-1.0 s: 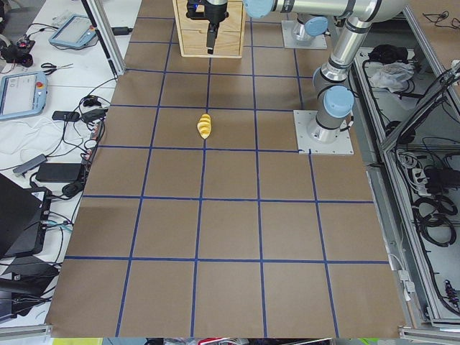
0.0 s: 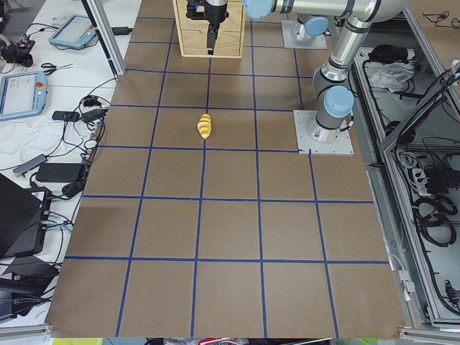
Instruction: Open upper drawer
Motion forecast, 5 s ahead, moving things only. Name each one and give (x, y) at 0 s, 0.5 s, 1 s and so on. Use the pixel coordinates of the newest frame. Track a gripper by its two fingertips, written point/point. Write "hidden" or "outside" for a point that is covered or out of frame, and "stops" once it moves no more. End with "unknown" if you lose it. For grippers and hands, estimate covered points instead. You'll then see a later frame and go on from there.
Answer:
wooden drawer with black handle: (210, 11) (210, 11) (210, 11) (210, 11) (210, 11) (210, 11) (210, 11) (210, 11) (210, 13) (209, 17) (209, 22)
black robot gripper: (211, 54)/(210, 47) (206, 50)/(206, 44) (202, 47)/(202, 41) (200, 43)/(199, 38) (203, 38)/(203, 33) (205, 35)/(205, 30) (206, 36)/(206, 31) (206, 36)/(206, 32) (205, 40)/(205, 35) (203, 44)/(203, 39) (202, 50)/(202, 45)

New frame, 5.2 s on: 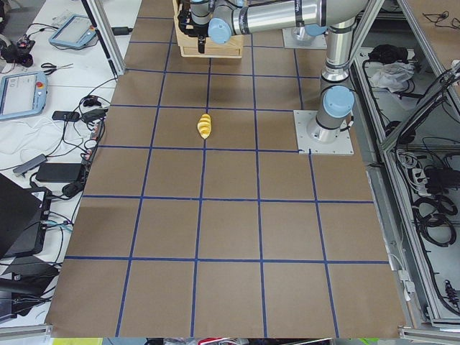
wooden drawer with black handle: (209, 24) (209, 28) (208, 31) stops
black robot gripper: (201, 53)/(201, 47) (203, 57)/(203, 51) (205, 60)/(204, 55) (206, 64)/(206, 58) (212, 57)/(211, 52) (218, 50)/(217, 45) (217, 48)/(217, 42) (215, 47)/(214, 41) stops

